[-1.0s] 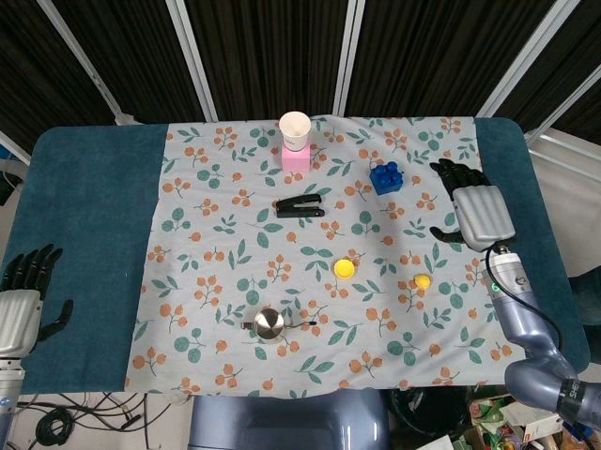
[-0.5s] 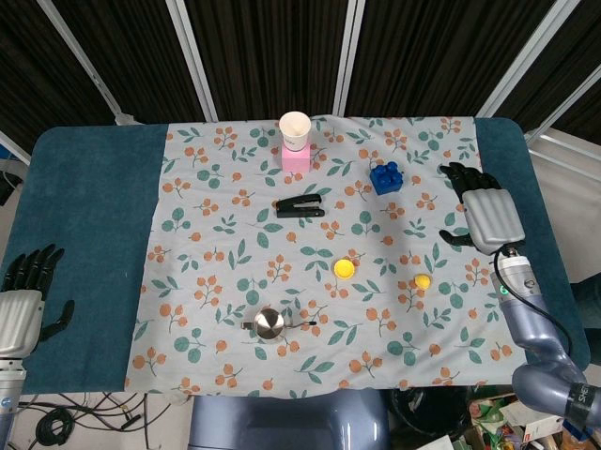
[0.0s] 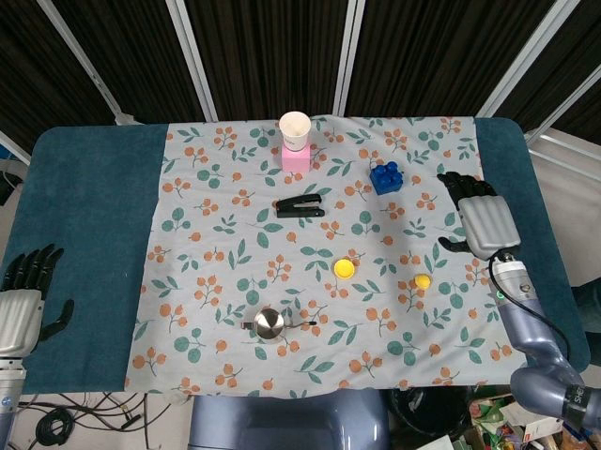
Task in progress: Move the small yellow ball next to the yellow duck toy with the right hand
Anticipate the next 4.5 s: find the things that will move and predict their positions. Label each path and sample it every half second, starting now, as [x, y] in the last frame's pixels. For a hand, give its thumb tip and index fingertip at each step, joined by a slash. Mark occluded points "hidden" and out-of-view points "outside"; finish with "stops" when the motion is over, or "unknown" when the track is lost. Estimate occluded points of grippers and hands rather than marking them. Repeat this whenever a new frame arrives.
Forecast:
small yellow ball: [423, 281] [423, 281] [423, 281] [423, 281] [421, 283] [407, 272] [376, 263] [348, 266] [344, 268] [344, 269]
right robot hand: [439, 239]/[438, 175] [442, 283]/[437, 233] [427, 292]/[421, 257] [425, 294]/[421, 265] [423, 292]/[419, 271] [409, 280]/[405, 263] [379, 271]/[374, 253] [354, 273]/[346, 256] [350, 274]/[340, 253] [351, 275]/[335, 242]

